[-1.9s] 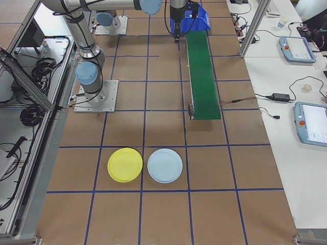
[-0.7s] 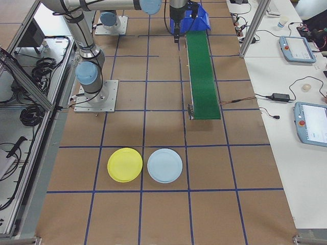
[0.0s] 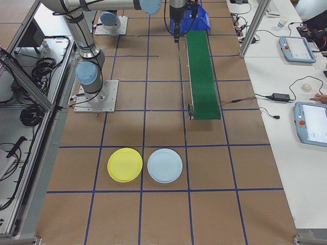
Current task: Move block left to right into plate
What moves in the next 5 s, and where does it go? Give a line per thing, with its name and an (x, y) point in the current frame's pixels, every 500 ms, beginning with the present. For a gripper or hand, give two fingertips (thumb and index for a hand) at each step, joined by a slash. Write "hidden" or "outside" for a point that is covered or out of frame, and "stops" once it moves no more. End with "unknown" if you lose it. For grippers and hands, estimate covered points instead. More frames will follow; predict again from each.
purple block: hidden hidden hidden hidden hidden hidden (196, 34) (196, 35) (196, 38) (197, 41) (197, 45)
human hand: (316, 94)/(310, 99) (317, 92)/(308, 97) (317, 90)/(307, 95) (317, 89)/(307, 94) stops
robot's left gripper: (185, 13)/(184, 19) (184, 19)/(184, 24) (184, 7)/(184, 11) outside/(189, 1) (193, 11)/(193, 15) (197, 25)/(198, 29) (198, 27)/(199, 33) (196, 19)/(197, 27) (197, 5)/(198, 12) (198, 7)/(198, 14) (198, 11)/(199, 18)

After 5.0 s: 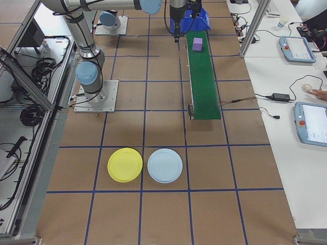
purple block: (197, 44) (198, 47) (198, 50) (199, 54) (199, 57) (200, 60) (200, 63) (201, 67) (201, 70) (201, 74) (202, 77)
yellow block: hidden hidden hidden hidden hidden hidden (196, 29) (196, 32) (197, 36) (197, 38) (198, 41)
human hand: (313, 90)/(307, 92) (318, 90)/(314, 93) (323, 89)/(321, 94) (323, 89)/(320, 94) (320, 88)/(317, 92) (315, 86)/(312, 90) (311, 84)/(307, 87) (318, 89)/(315, 93) (325, 94)/(323, 98) outside outside
robot's left gripper: (198, 11)/(199, 17) (196, 16)/(197, 22) (195, 19)/(195, 24) (193, 10)/(193, 12) (191, 9)/(192, 12) (194, 22)/(195, 25) (197, 28)/(198, 31) (197, 26)/(197, 33) (193, 13)/(193, 21) outside outside
robot's right gripper: (177, 31)/(177, 42) (177, 31)/(177, 42) (177, 31)/(177, 42) (177, 31)/(177, 42) (177, 31)/(177, 42) (177, 31)/(177, 42) (177, 31)/(177, 42) (177, 31)/(177, 42) (178, 32)/(177, 43) (184, 43)/(182, 54) (195, 58)/(193, 69)

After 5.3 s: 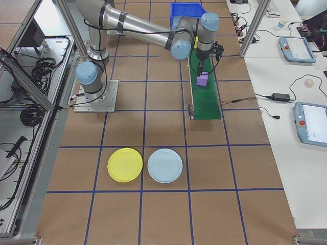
purple block: (202, 79) (203, 83) (203, 88) (203, 92) (201, 102) (199, 113) (186, 133) (170, 155) (168, 159) (166, 163) (164, 166)
yellow block: (198, 42) (198, 45) (199, 48) (199, 51) (200, 55) (200, 58) (201, 61) (201, 65) (201, 68) (202, 72) (202, 74)
robot's right gripper: (201, 64)/(199, 76) (208, 72)/(204, 86) (206, 78)/(203, 92) (205, 83)/(202, 97) (205, 87)/(202, 99) (203, 98)/(202, 106) (186, 129)/(185, 139) (165, 152)/(165, 162) (163, 158)/(164, 169) (162, 156)/(164, 173) (168, 149)/(171, 167)

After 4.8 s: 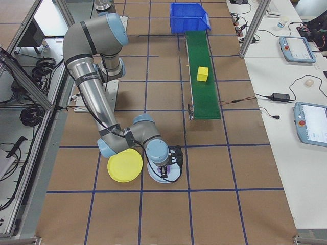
yellow block: (202, 74) hidden hidden hidden (205, 90) (205, 94) (202, 101) (198, 108) (179, 123) (146, 146) (131, 157)
robot's right gripper: (164, 154)/(166, 172) (183, 130)/(187, 146) (198, 101)/(201, 116) (206, 84)/(205, 98) (212, 82)/(210, 96) (210, 85)/(207, 99) (207, 90)/(205, 102) (204, 97)/(202, 107) (182, 117)/(180, 127) (147, 139)/(146, 151) (129, 153)/(127, 165)

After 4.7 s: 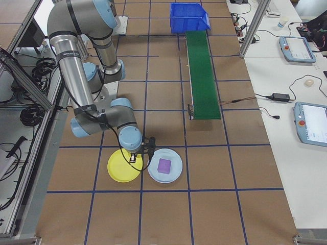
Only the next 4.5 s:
yellow block: (133, 155) (130, 159) (128, 163) (125, 166) stops
robot's right gripper: (137, 145)/(135, 157) (127, 157)/(126, 169) (126, 159)/(125, 171) (127, 156)/(126, 174) (143, 134)/(145, 152) (159, 90)/(160, 106) (173, 57)/(173, 70) (179, 33)/(177, 43) (180, 30)/(178, 41) (181, 29)/(179, 40)

